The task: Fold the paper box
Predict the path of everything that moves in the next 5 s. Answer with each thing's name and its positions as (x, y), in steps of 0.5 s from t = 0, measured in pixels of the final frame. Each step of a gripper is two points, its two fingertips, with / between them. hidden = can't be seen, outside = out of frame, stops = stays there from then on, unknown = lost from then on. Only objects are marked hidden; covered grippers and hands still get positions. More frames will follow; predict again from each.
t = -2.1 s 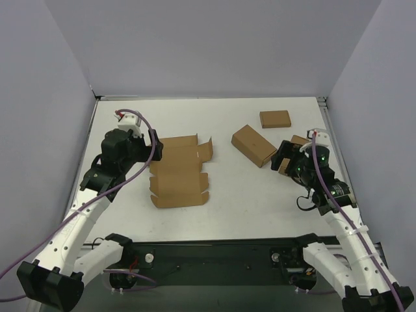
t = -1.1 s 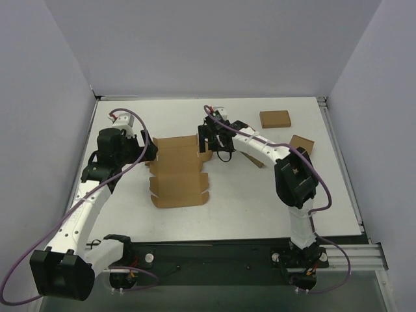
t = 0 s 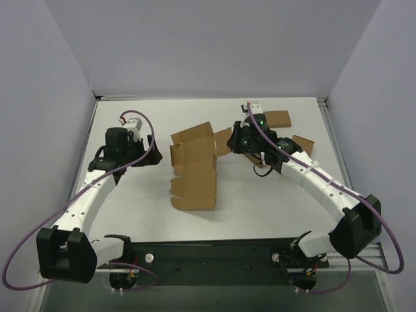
brown cardboard box blank with flaps: (197, 166) (203, 170) (206, 170) (206, 172) (210, 171) (220, 177) (220, 182) (219, 187) (220, 188) (221, 188) (223, 186)
robot's left gripper: (142, 157)/(161, 156) (155, 157)/(171, 155) (159, 157)/(174, 156) (167, 160)/(180, 159) (173, 158)/(173, 158) (177, 160)/(177, 160) (180, 163)/(180, 163) (183, 166)/(183, 166) (185, 169)/(185, 169) stops
robot's right gripper: (228, 143)/(230, 143) (236, 149)/(238, 149) (237, 151)/(239, 151) (235, 154)/(237, 153) (242, 153)/(244, 153) (248, 160)/(268, 163) (226, 153)/(241, 161) (232, 148)/(236, 164) (236, 146)/(236, 162) (232, 154)/(232, 161) (227, 161)/(227, 164)

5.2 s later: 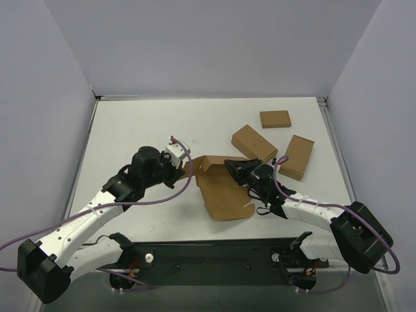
brown cardboard box blank with flaps: (224, 185) (230, 181) (233, 182) (236, 183) (237, 184) (238, 184) (242, 186) (244, 187) (245, 189) stops
robot's left gripper: (185, 171)/(185, 171) (178, 163)/(190, 171) (197, 187)/(207, 193) (202, 184)/(212, 189) (199, 184)/(208, 187) (206, 187)/(212, 189) (219, 185)/(224, 187) (225, 186)/(229, 188) (214, 183)/(222, 188) (210, 187)/(220, 192) (220, 185)/(228, 189)
robot's right gripper: (226, 161)/(226, 163) (223, 164)/(223, 165) (228, 165)/(228, 167) (231, 166)/(231, 168) (231, 167)/(232, 169) (231, 168)/(232, 170) (238, 169)/(238, 171) (238, 170)/(239, 172) stops

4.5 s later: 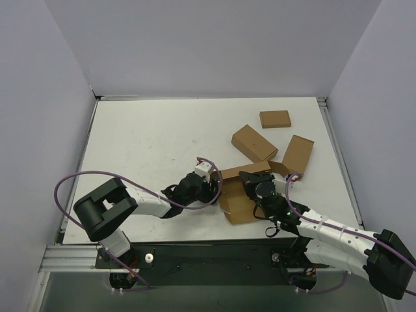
robot's left gripper: (210, 187)/(220, 192) (220, 185)/(228, 189) (225, 187)/(233, 191) (206, 178)/(217, 187) (183, 176)/(198, 184) (173, 178)/(188, 182) (188, 189)/(200, 195) (205, 191)/(212, 199) (211, 192)/(216, 198) (217, 190)/(221, 195) (216, 185)/(221, 190)

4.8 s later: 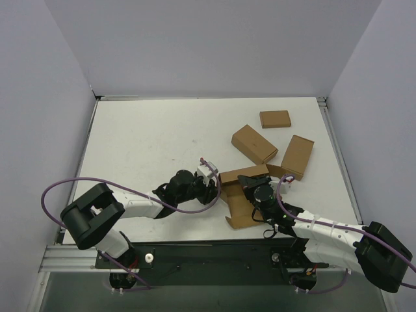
brown cardboard box blank with flaps: (248, 194) (250, 196) (252, 198) (254, 197) (257, 196) (256, 197) (255, 199) stops
robot's left gripper: (217, 187)/(220, 191) (215, 182)/(223, 190) (217, 182)/(224, 190) (219, 184)/(227, 193) (223, 182)/(232, 192) (216, 177)/(227, 186) (215, 172)/(226, 182) (214, 177)/(225, 187) (217, 182)/(227, 194) (216, 183)/(229, 195) (213, 183)/(227, 193)

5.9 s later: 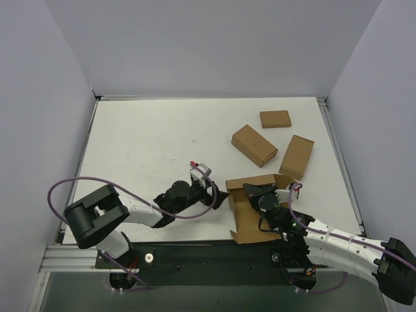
brown cardboard box blank with flaps: (257, 207) (253, 208) (250, 210) (249, 210) (249, 210) (241, 211) (224, 212) (219, 212) (216, 212) (216, 210) (215, 206)
robot's left gripper: (215, 182)/(228, 193) (213, 178)/(229, 186) (209, 185)/(224, 196) (214, 184)/(229, 193) (212, 190)/(224, 197) (218, 190)/(218, 190) (209, 180)/(209, 180) (207, 181)/(207, 181) (206, 181)/(206, 181) (205, 182)/(205, 182) (195, 183)/(209, 190)
robot's right gripper: (244, 185)/(245, 186) (241, 186)/(242, 188) (240, 186)/(240, 188) (239, 186)/(240, 188) (238, 186)/(239, 188) (236, 184)/(240, 191) (229, 178)/(243, 185) (229, 194)/(248, 188) (231, 195)/(244, 188) (235, 187)/(237, 186) (237, 185)/(238, 184)

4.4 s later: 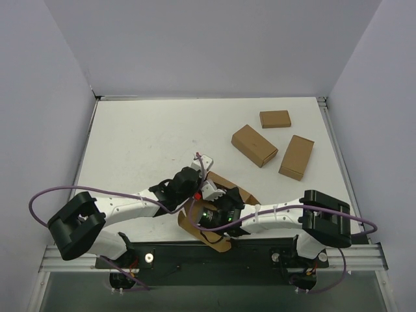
brown cardboard box blank with flaps: (215, 211) (216, 206) (215, 204) (218, 207) (221, 206) (215, 200) (215, 199) (216, 198) (219, 197) (221, 197) (223, 200)
robot's left gripper: (205, 182)/(205, 182) (197, 183)/(210, 191) (188, 176)/(204, 185) (201, 178)/(203, 180) (195, 180)/(195, 180) (186, 177)/(186, 177) (186, 178)/(186, 178) (186, 179)/(186, 179) (188, 180)/(188, 180) (191, 181)/(191, 181) (197, 183)/(197, 183)
robot's right gripper: (235, 188)/(237, 187) (237, 185)/(238, 184) (236, 186)/(238, 185) (236, 186)/(238, 185) (231, 189)/(250, 181) (207, 186)/(228, 191) (201, 173)/(212, 186) (216, 165)/(224, 179) (224, 169)/(228, 177) (224, 173)/(226, 175) (225, 173)/(226, 174)

